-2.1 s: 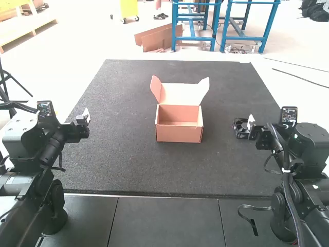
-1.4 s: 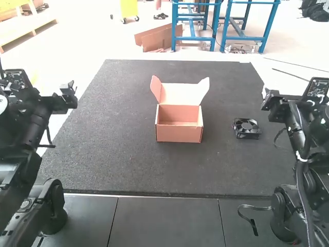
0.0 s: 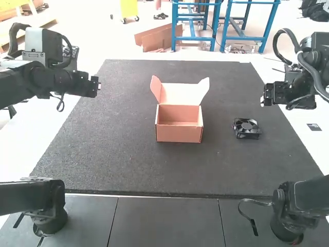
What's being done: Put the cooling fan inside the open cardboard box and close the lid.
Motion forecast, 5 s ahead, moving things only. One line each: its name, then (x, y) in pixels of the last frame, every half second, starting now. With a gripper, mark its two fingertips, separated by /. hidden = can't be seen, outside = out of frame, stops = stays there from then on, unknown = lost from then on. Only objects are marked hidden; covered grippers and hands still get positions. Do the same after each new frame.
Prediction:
black cooling fan: (247, 129) (247, 129) (247, 129) (247, 129) (247, 129) (250, 125) (246, 110) (228, 95) (192, 101) (178, 107) (175, 117)
robot's left gripper: (68, 82)/(97, 85) (74, 81)/(102, 85) (75, 83)/(102, 86) (75, 83)/(102, 87) (76, 84)/(103, 87) (75, 82)/(102, 85) (74, 81)/(102, 84) (74, 81)/(102, 84) (72, 81)/(100, 85) (71, 83)/(100, 87) (71, 85)/(99, 88)
robot's right gripper: (264, 104)/(291, 105) (261, 114)/(284, 114) (259, 119)/(281, 121) (258, 125)/(278, 126) (258, 128)/(276, 130) (260, 128)/(260, 128) (258, 110)/(258, 110) (239, 97)/(239, 97) (203, 100)/(203, 100) (189, 108)/(189, 108) (188, 112)/(188, 112)

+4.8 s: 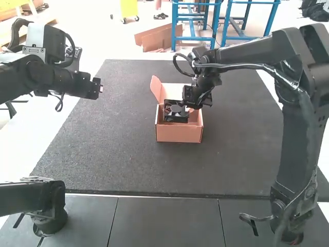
black cooling fan: (176, 111) (174, 123) stops
robot's left gripper: (71, 85)/(99, 88) (76, 84)/(104, 88) (95, 72)/(120, 76) (106, 71)/(129, 75) (116, 75)/(137, 78) (128, 79)/(147, 79) (136, 82)/(156, 81) (137, 83)/(157, 82) (137, 86)/(156, 84) (138, 84)/(158, 83) (139, 82)/(159, 81)
robot's right gripper: (187, 111)/(187, 111) (180, 104)/(190, 105) (189, 75)/(209, 78) (205, 70)/(225, 71) (203, 73)/(221, 75) (197, 76)/(215, 80) (197, 77)/(212, 80) (203, 78)/(206, 79) (205, 80)/(205, 80) (206, 81)/(207, 81) (207, 84)/(207, 84)

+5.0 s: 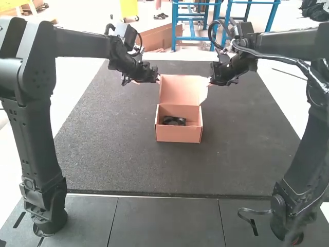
cardboard box with lid: (180, 109) (179, 108) (179, 108) (179, 110) (179, 113) (179, 115) (179, 115) (179, 115) (179, 115) (179, 118) (179, 120)
robot's left gripper: (139, 82)/(159, 81) (141, 85)/(160, 84) (143, 93)/(163, 92) (141, 97)/(161, 97) (140, 106)/(160, 106) (136, 105)/(157, 106) (124, 91)/(146, 95) (125, 64)/(147, 70) (144, 64)/(165, 71) (151, 78)/(171, 85) (150, 95)/(169, 103)
robot's right gripper: (207, 84)/(207, 84) (199, 89)/(199, 89) (200, 95)/(200, 95) (197, 105)/(197, 105) (200, 117)/(200, 117) (202, 121)/(207, 119) (200, 110)/(219, 105) (229, 82)/(252, 79) (236, 88)/(259, 86) (233, 88)/(256, 86) (233, 88)/(256, 87)

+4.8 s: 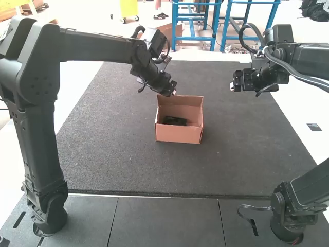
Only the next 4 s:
robot's left gripper: (152, 86)/(172, 94) (149, 102)/(168, 110) (146, 102)/(166, 111) (139, 39)/(162, 42) (103, 29)/(130, 31) (76, 66)/(105, 66) (63, 87)/(93, 86) (69, 101)/(97, 100) (61, 109)/(90, 106)
robot's right gripper: (233, 88)/(256, 86) (233, 90)/(256, 88) (232, 92)/(255, 90) (230, 86)/(252, 86) (235, 74)/(259, 74) (256, 66)/(285, 67) (256, 91)/(285, 92) (252, 109)/(281, 109) (251, 116)/(279, 115)

